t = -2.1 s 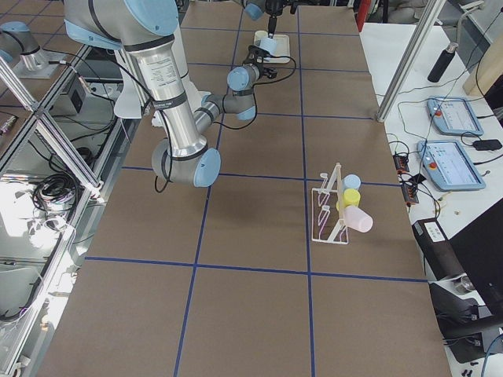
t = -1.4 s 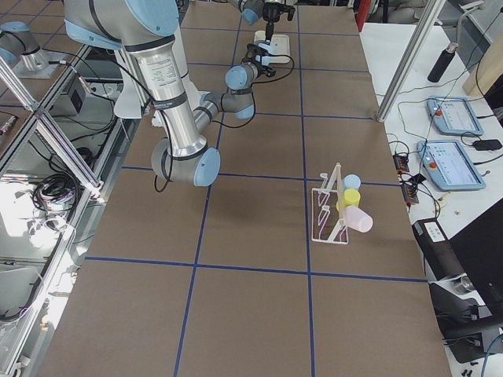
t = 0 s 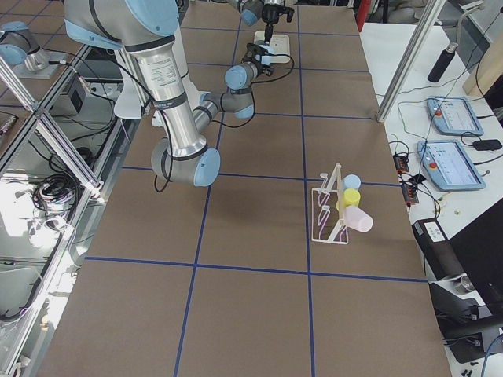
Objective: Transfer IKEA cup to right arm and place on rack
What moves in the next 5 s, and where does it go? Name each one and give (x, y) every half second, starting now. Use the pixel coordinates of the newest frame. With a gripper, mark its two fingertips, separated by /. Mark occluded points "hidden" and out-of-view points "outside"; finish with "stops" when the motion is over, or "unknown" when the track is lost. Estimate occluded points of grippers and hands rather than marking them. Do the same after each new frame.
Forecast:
light blue cup: (265, 53) (265, 54) (265, 55) (275, 64) (289, 76) (301, 90) (310, 107) (312, 119) (313, 130) (317, 144) (320, 158)
robot's left gripper: (265, 51)/(265, 51) (265, 51)/(265, 51) (266, 50)/(266, 46) (278, 45)/(279, 42) (291, 36)/(289, 41) (299, 5)/(294, 13) outside/(290, 4) stops
robot's right gripper: (257, 60)/(270, 66) (257, 60)/(269, 65) (257, 61)/(269, 66) (265, 71)/(277, 74) (282, 87)/(295, 87) (304, 100)/(319, 95) (315, 117)/(328, 106) (311, 130)/(324, 120) (315, 137)/(327, 127) (317, 158)/(329, 146) (323, 167)/(335, 156)

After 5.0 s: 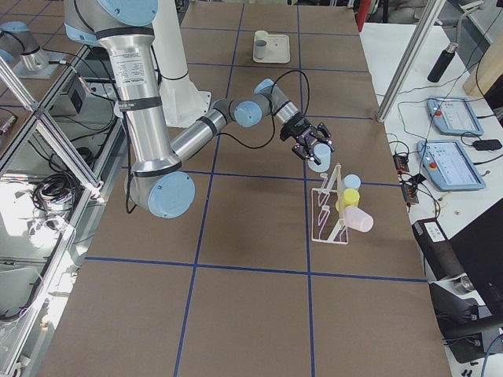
light blue cup: (320, 158) (325, 164) (326, 167) (325, 168) (324, 169) (322, 175) (321, 183) stops
robot's left gripper: outside/(289, 4) outside/(289, 4) outside/(289, 5) outside/(289, 5) outside/(289, 5) outside/(289, 5) outside/(289, 5) outside/(289, 5) outside/(290, 5) outside/(289, 5) (283, 3)/(280, 10)
robot's right gripper: (322, 166)/(334, 155) (328, 172)/(339, 161) (328, 175)/(339, 163) (327, 176)/(338, 165) (325, 176)/(336, 164) (324, 178)/(335, 166) (322, 179)/(335, 166) (325, 170)/(338, 157) (325, 156)/(339, 142) (311, 144)/(328, 134) (296, 124)/(314, 124)

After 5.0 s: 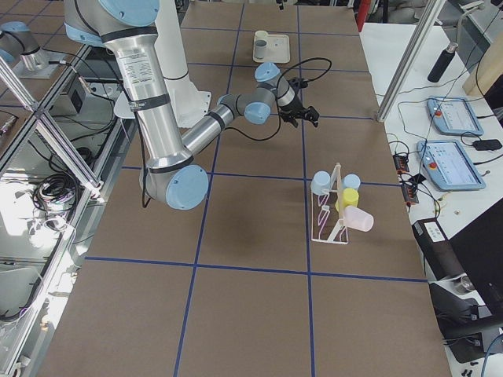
cream white cup: (261, 39) (261, 39) (261, 39) (261, 39) (261, 39) (261, 39) (261, 39) (263, 39) (267, 36) (275, 30) (283, 24)
robot's left gripper: (284, 3)/(281, 10) (271, 11)/(269, 17) (264, 19)/(262, 24) (266, 23)/(264, 28) (267, 27)/(265, 33) (265, 33)/(263, 37) (264, 34)/(263, 36) (264, 34)/(264, 35) (269, 28)/(268, 28) (279, 15)/(279, 15) (288, 13)/(288, 13)
robot's right gripper: (297, 125)/(315, 125) (286, 115)/(302, 120) (282, 117)/(298, 123) (282, 118)/(298, 124) (282, 118)/(298, 124) (282, 119)/(297, 125) (281, 119)/(297, 125) (281, 119)/(297, 125) (278, 116)/(294, 122) (274, 106)/(290, 112) (270, 99)/(286, 105)

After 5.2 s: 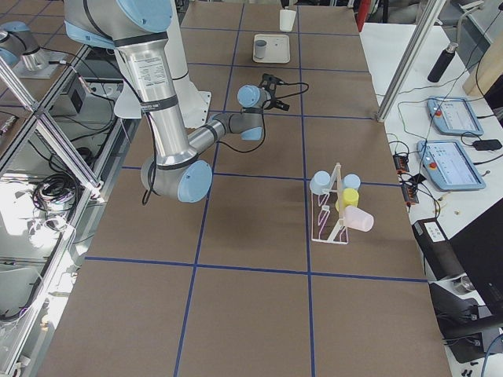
cream white cup: (287, 20) (279, 38) (271, 56) (268, 60) (266, 64) (266, 67) (265, 68) stops
robot's left gripper: (285, 19)/(286, 19) (275, 44)/(275, 44) (271, 52)/(271, 52) (267, 59)/(267, 59) (266, 60)/(266, 60) (265, 62)/(265, 62) (264, 65)/(264, 65) stops
robot's right gripper: (269, 100)/(285, 106) (267, 95)/(283, 102) (263, 82)/(280, 89) (259, 77)/(275, 84) (256, 75)/(273, 81) (256, 74)/(273, 80) (255, 74)/(273, 78) stops

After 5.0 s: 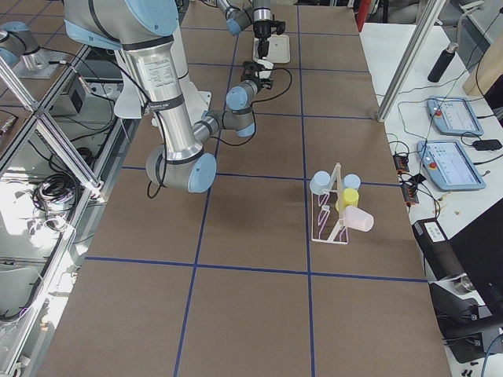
cream white cup: (264, 71) (265, 72) (271, 80) (284, 95) (302, 119) (314, 130) (317, 148) (318, 165) (320, 173) (323, 182) (324, 187)
robot's left gripper: (263, 66)/(263, 66) (265, 64)/(267, 62) (272, 56)/(275, 56) (276, 35)/(276, 40) (284, 14)/(281, 21) (289, 4)/(283, 11) stops
robot's right gripper: (257, 74)/(269, 78) (257, 75)/(269, 78) (264, 86)/(276, 88) (281, 113)/(293, 112) (300, 132)/(313, 128) (314, 139)/(326, 127) (322, 155)/(330, 140) (321, 173)/(329, 158) (324, 185)/(331, 170) (327, 193)/(334, 178) (329, 195)/(336, 181)

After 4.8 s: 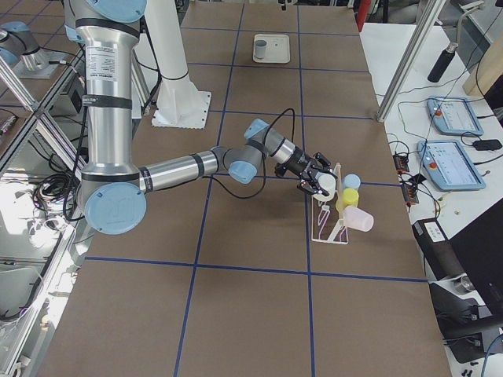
cream white cup: (325, 187) (324, 188) (323, 190) (322, 192) (322, 193) (323, 192) (323, 193) (322, 193) (322, 194) stops
robot's right gripper: (329, 195)/(336, 180) (328, 196)/(335, 181) (327, 197)/(333, 183) (326, 200)/(333, 186) (326, 200)/(333, 186) (327, 199)/(334, 186) (327, 199)/(333, 185) (327, 199)/(333, 186) (326, 200)/(333, 185) (327, 196)/(334, 180) (325, 179)/(334, 162)

